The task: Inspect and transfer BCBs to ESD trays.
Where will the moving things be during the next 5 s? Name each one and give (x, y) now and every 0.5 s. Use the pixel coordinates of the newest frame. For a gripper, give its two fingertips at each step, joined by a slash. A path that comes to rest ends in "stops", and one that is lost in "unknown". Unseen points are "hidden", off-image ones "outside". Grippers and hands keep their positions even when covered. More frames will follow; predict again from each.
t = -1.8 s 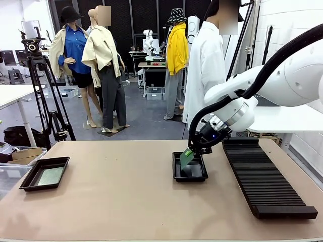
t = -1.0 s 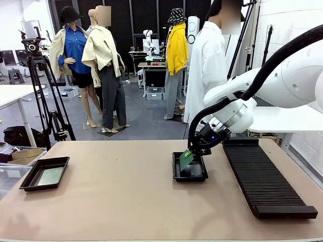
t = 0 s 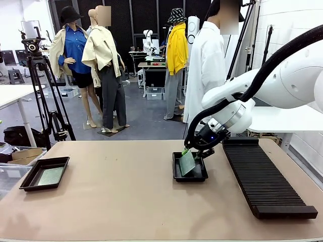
robot's left gripper: (1, 124)/(5, 144) (1, 124)/(5, 144) (1, 124)/(5, 144) (1, 124)/(5, 144) (1, 124)/(5, 144) (3, 123)/(6, 143) (19, 105)/(19, 127) (43, 100)/(38, 120) (73, 91)/(61, 109) (107, 103)/(89, 115) (131, 117)/(112, 125)
robot's right gripper: (191, 160)/(183, 154) (203, 158)/(186, 151) (205, 159)/(187, 152) (205, 159)/(187, 152) (205, 159)/(187, 152) (207, 158)/(188, 150) (222, 147)/(206, 136) (243, 140)/(231, 124) (252, 138)/(245, 119) (255, 138)/(251, 118) (258, 135)/(256, 115)

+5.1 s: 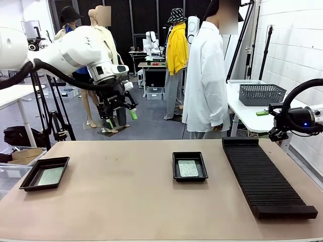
robot's left gripper: (134, 120)/(115, 127) (155, 126)/(136, 133) (170, 133)/(151, 139) (180, 145)/(161, 151) (181, 151)/(163, 156) (183, 154)/(165, 159) (183, 155)/(165, 159) (183, 155)/(165, 159) (183, 158)/(165, 162) (183, 161)/(167, 164) (180, 164)/(171, 165)

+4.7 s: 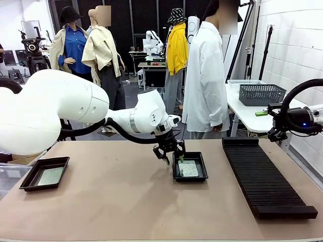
green circuit board: (188, 168) (188, 169) (188, 169) (188, 169) (178, 169) (165, 169) (151, 170) (135, 173) (116, 171) (100, 172) (90, 175)
black plastic tray: (190, 167) (189, 167) (189, 168) (189, 168) (178, 168) (166, 167) (151, 169) (135, 171) (115, 169) (98, 170) (88, 173)
robot's left gripper: (182, 161)/(169, 164) (178, 165)/(173, 166) (176, 165)/(175, 165) (176, 165)/(175, 165) (167, 164)/(166, 165) (154, 165)/(154, 165) (140, 167)/(139, 167) (123, 171)/(122, 171) (105, 167)/(105, 168) (87, 167)/(87, 167) (76, 172)/(75, 172)

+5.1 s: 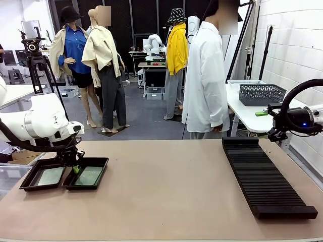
robot's left gripper: (76, 172)/(75, 172) (76, 170)/(74, 170) (79, 162)/(68, 164) (77, 155)/(58, 159) (77, 154)/(57, 159) (77, 154)/(57, 159) (77, 154)/(57, 159) (77, 154)/(57, 159) (70, 143)/(53, 154) (42, 125)/(35, 144) (28, 116)/(28, 138)

